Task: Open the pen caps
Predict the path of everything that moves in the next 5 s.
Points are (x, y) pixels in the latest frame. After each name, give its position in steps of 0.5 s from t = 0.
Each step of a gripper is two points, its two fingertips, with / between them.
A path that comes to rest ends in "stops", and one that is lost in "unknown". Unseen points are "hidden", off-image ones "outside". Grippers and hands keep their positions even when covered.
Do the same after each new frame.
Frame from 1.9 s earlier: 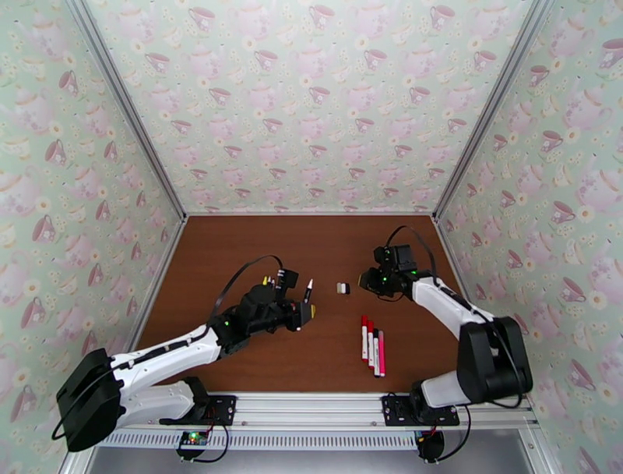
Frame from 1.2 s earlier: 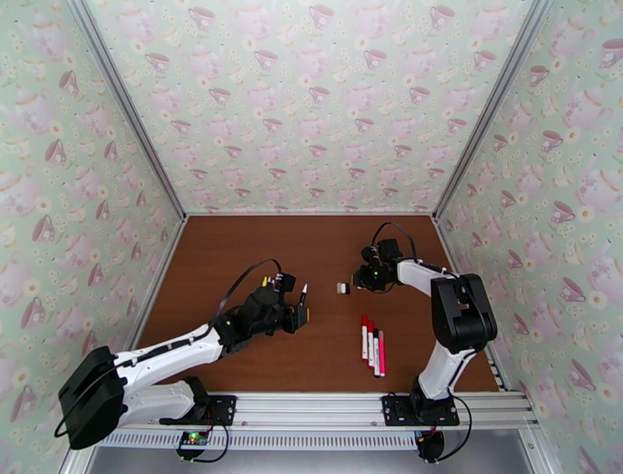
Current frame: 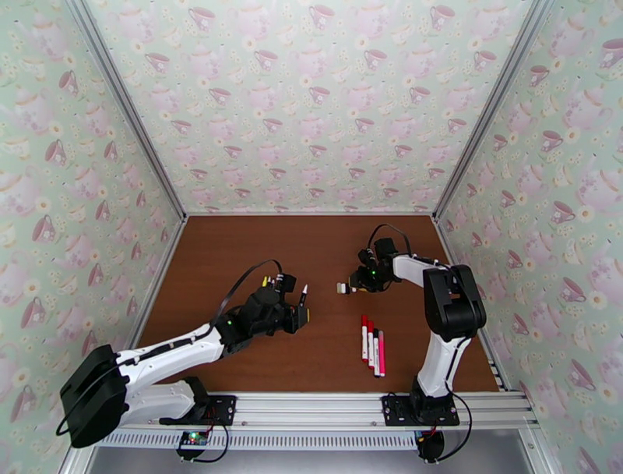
white marker with black tip: (300, 307) (300, 308) (300, 308) (296, 306) (290, 301) hidden (279, 296) (276, 297) hidden hidden hidden
left gripper: (309, 315)/(306, 315) (309, 316)/(306, 316) (309, 316)/(306, 316) (305, 312)/(302, 312) (296, 306)/(293, 306) (287, 301)/(284, 301) (282, 300)/(278, 300) (282, 299)/(274, 299) (297, 301)/(290, 301) (317, 303)/(311, 305) (319, 305)/(312, 307)
right gripper: (350, 283)/(357, 286) (350, 283)/(357, 287) (348, 283)/(357, 287) (347, 284)/(355, 287) (337, 290)/(345, 291) (332, 298)/(340, 299) (330, 299)/(338, 300) (330, 300)/(338, 301) (350, 311)/(358, 313) (358, 319)/(367, 321) (359, 320)/(369, 322)

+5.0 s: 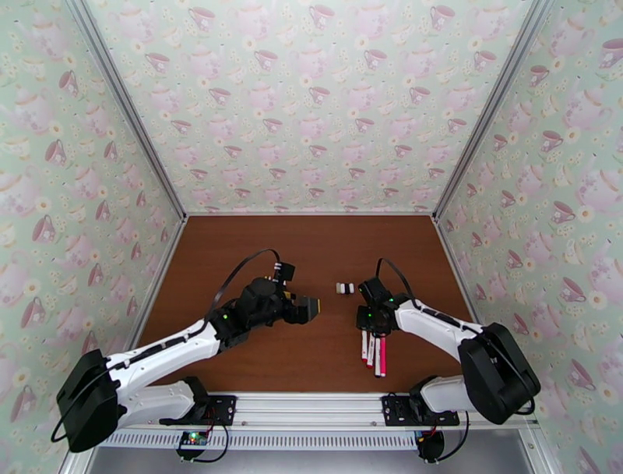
white and red marker: (364, 338) (362, 337) (357, 329) (346, 311) (338, 300) (336, 300) (334, 301) (334, 302) (334, 303) (335, 303) (326, 311)
left gripper: (319, 305)/(312, 307) (319, 305)/(312, 307) (319, 307)/(312, 309) (329, 311)/(322, 312) (338, 312)/(332, 313) (340, 311)/(335, 312) (341, 310)/(338, 311) (342, 311)/(339, 312) (342, 314)/(339, 314) (342, 315)/(339, 315) (336, 318)/(333, 318)
right gripper: (359, 320)/(369, 322) (359, 318)/(366, 319) (355, 309)/(360, 310) (346, 290)/(349, 291) (339, 278)/(342, 280) (337, 278)/(340, 280) (335, 279)/(338, 281) (333, 281)/(336, 282) (332, 282)/(335, 283) (333, 281)/(336, 282) (343, 260)/(346, 262)

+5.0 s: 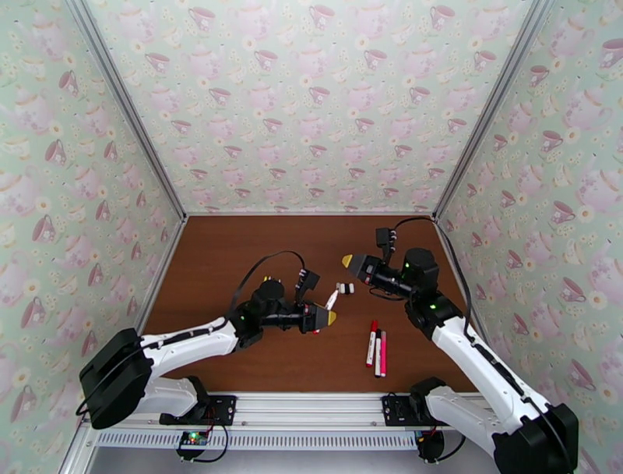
white and red marker: (326, 311) (311, 305) (302, 303) (301, 303) (302, 303) (302, 304) (301, 306) hidden hidden hidden hidden
left gripper: (336, 318)/(333, 318) (319, 312)/(316, 313) (310, 308)/(307, 309) (309, 309)/(306, 310) (310, 309)/(307, 310) (309, 310)/(306, 311) (308, 312)/(305, 312) (301, 310)/(298, 310) (293, 306)/(290, 306) (289, 304)/(285, 304) (286, 303)/(282, 303)
right gripper: (343, 260)/(346, 262) (352, 271)/(355, 272) (355, 278)/(359, 279) (356, 282)/(360, 283) (355, 284)/(359, 285) (354, 283)/(361, 285) (354, 283)/(362, 286) (347, 282)/(355, 285) stops

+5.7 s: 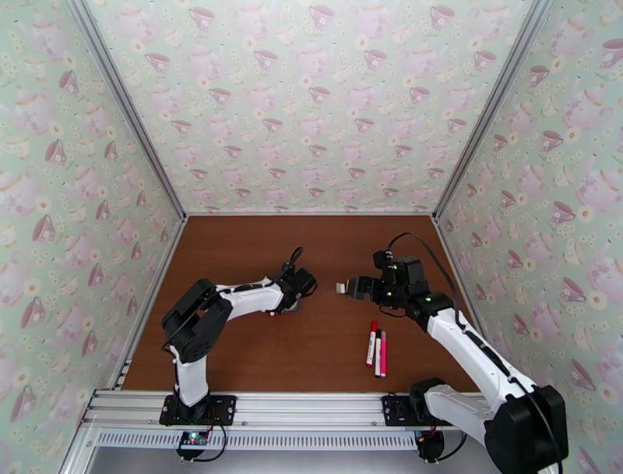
white and red marker: (372, 343) (372, 343) (372, 343) (371, 342) (369, 340) (366, 335) (353, 316) (341, 310) (346, 310) (342, 300) (338, 290)
red pen cap: (374, 326) (374, 326) (374, 326) hidden hidden hidden (356, 298) (345, 292) (338, 293) (334, 284) (330, 276)
left gripper: (283, 302)/(278, 302) (292, 299)/(286, 300) (301, 295)/(294, 297) (304, 296)/(297, 298) (305, 298)/(298, 300) (310, 302)/(303, 303) (330, 312)/(323, 313) (349, 309)/(341, 310) (349, 308)/(343, 310) (336, 306)/(329, 308) (322, 304)/(315, 306)
right gripper: (346, 286)/(352, 288) (355, 302)/(363, 304) (365, 318)/(374, 321) (367, 320)/(375, 322) (367, 318)/(373, 320) (365, 313)/(370, 314) (353, 295)/(358, 296) (343, 286)/(347, 288) stops

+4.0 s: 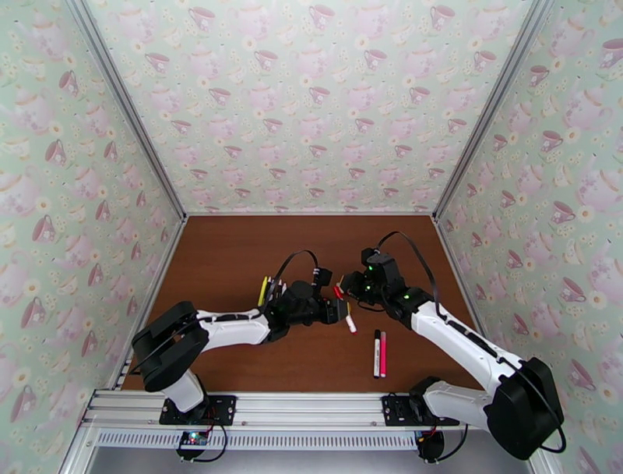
white and red marker: (346, 310) (342, 300) (338, 290) (335, 287) (331, 289) (331, 289) (333, 289) (334, 288) (338, 282) (335, 286) (331, 292)
red pen cap: (338, 293) (334, 284) (330, 276) (326, 275) (322, 277) hidden hidden hidden hidden hidden (334, 274)
left gripper: (349, 308)/(343, 310) (336, 306)/(329, 308) (322, 304)/(315, 306) (314, 305)/(307, 307) (311, 307)/(304, 309) (311, 308)/(305, 310) (311, 309)/(305, 311) (312, 307)/(305, 309) (319, 300)/(313, 303) (332, 297)/(325, 300) (340, 297)/(333, 300)
right gripper: (340, 283)/(344, 285) (339, 284)/(344, 286) (338, 284)/(345, 286) (333, 280)/(342, 282) (326, 273)/(335, 275) (319, 277)/(329, 276) (321, 275)/(328, 274) (324, 273)/(329, 272) (330, 264)/(334, 264) (332, 266)/(335, 267) (330, 273)/(333, 274)

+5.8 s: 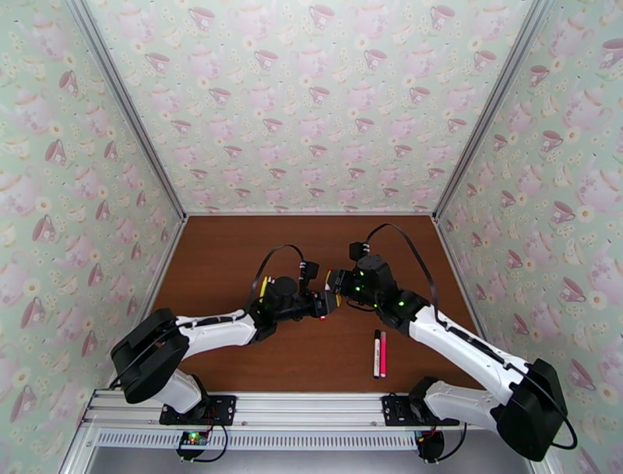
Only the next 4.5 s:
white and red marker: (328, 296) (328, 296) (327, 300) (328, 303) (328, 305) (329, 305) (333, 307) (328, 310) (318, 308) (315, 307)
red pen cap: (332, 277) (332, 278) (332, 282) (333, 285) (334, 286) (335, 286) (345, 281) (361, 270) (368, 277) (367, 284)
left gripper: (340, 299)/(333, 302) (338, 300)/(334, 302) (338, 306)/(335, 307) (339, 311)/(336, 311) (340, 313)/(337, 313) (341, 312)/(338, 313) (343, 315)/(340, 316) (338, 319)/(335, 319) (329, 314)/(326, 314) (326, 311)/(323, 312)
right gripper: (326, 277)/(329, 278) (326, 278)/(329, 279) (326, 275)/(329, 276) (325, 278)/(328, 279) (324, 280)/(327, 281) (325, 279)/(328, 280) (336, 273)/(339, 274) (352, 263)/(355, 265) (360, 272)/(363, 273) (362, 280)/(366, 281)

